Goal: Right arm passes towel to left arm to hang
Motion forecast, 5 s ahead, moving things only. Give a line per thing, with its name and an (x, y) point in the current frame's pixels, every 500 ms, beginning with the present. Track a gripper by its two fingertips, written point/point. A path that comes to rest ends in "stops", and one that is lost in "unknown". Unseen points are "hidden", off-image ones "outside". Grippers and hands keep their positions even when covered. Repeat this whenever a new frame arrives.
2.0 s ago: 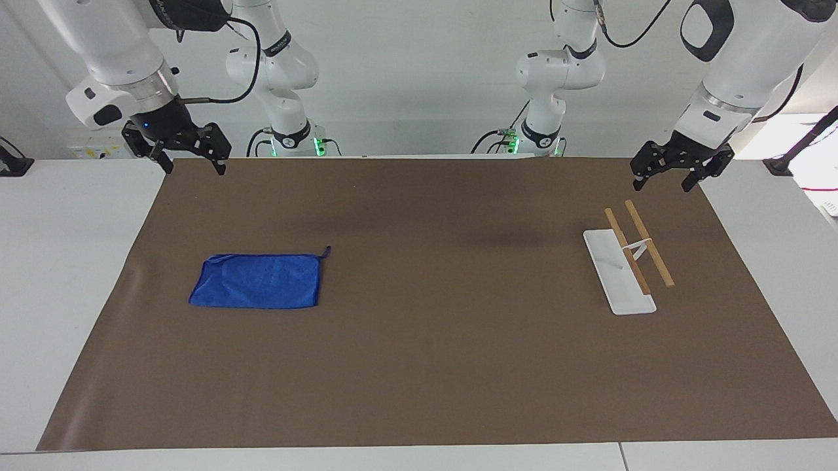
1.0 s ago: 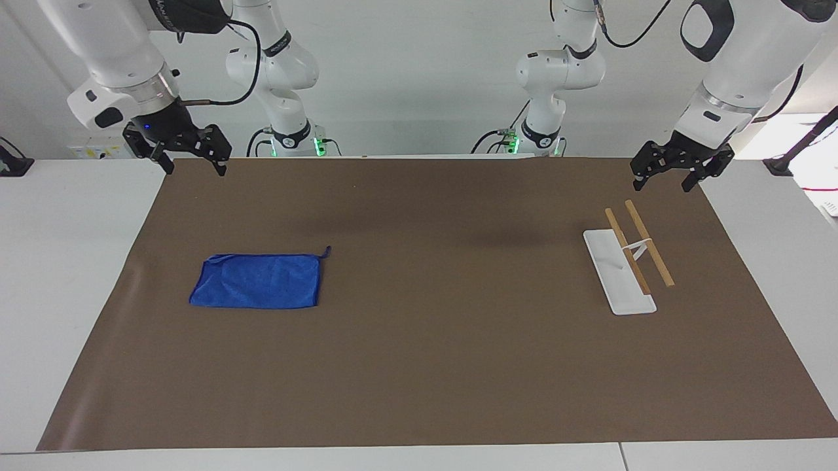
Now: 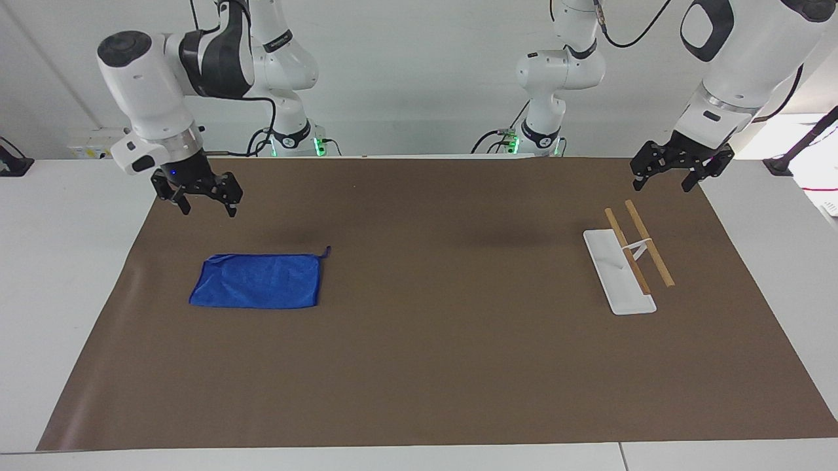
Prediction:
blue towel: (258, 281) (258, 281) (258, 281) (258, 281) (259, 278) (273, 268) (322, 251) (408, 240) (472, 229) (498, 216) (508, 207)
robot's left gripper: (639, 187)/(684, 188) (639, 187)/(684, 188) (639, 187)/(684, 188) (639, 187)/(684, 188) (639, 187)/(684, 188) (639, 187)/(684, 188) (639, 187)/(684, 188) (639, 187)/(684, 188) (638, 186)/(683, 187) (624, 186)/(667, 186) (574, 218)/(588, 201)
robot's right gripper: (192, 215)/(234, 217) (214, 270)/(252, 269) (225, 275)/(261, 274) (229, 278)/(260, 277) (241, 278)/(244, 278) (242, 254)/(244, 254) (303, 231)/(305, 231) (420, 226)/(422, 227) (471, 220)/(472, 221) (495, 204)/(495, 205) (508, 194)/(508, 195)

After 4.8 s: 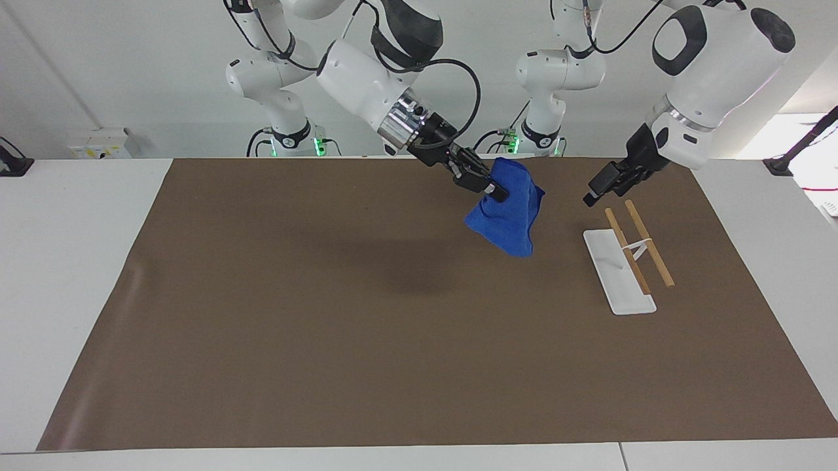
blue towel: (507, 208) (510, 206) (511, 205) (508, 205) (512, 205) (516, 214) (544, 246) (572, 248) (624, 252) (648, 248) (651, 248)
robot's left gripper: (588, 204)/(614, 194) (555, 230)/(557, 205) (547, 228)/(538, 199) (531, 221)/(521, 192) (531, 216)/(529, 211) (545, 217)/(544, 216) (574, 228)/(573, 227) (600, 235)/(600, 235) (655, 238)/(655, 237) (699, 229)/(698, 228) (707, 226)/(707, 225)
robot's right gripper: (505, 196)/(505, 197) (510, 193)/(510, 194) (510, 195)/(510, 196) (510, 195)/(510, 196) (509, 195)/(510, 196) (508, 196)/(509, 197) (434, 240)/(455, 241) (281, 264)/(320, 266) (204, 214)/(252, 217) (166, 180)/(216, 185) (182, 176)/(232, 179)

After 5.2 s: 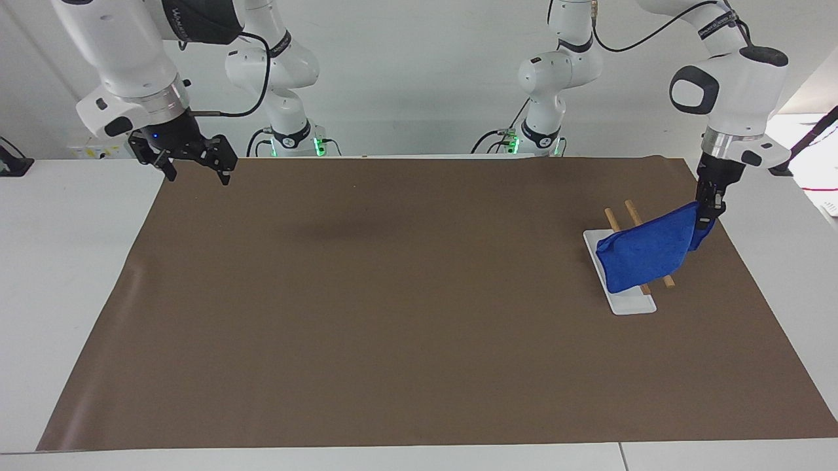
blue towel: (651, 249) (648, 253) (636, 259) stops
robot's left gripper: (700, 228)/(700, 227) (703, 235)/(699, 221) (724, 237)/(722, 215) (673, 234)/(699, 218) (649, 212)/(685, 202) (642, 184)/(682, 179) (637, 176)/(678, 173) stops

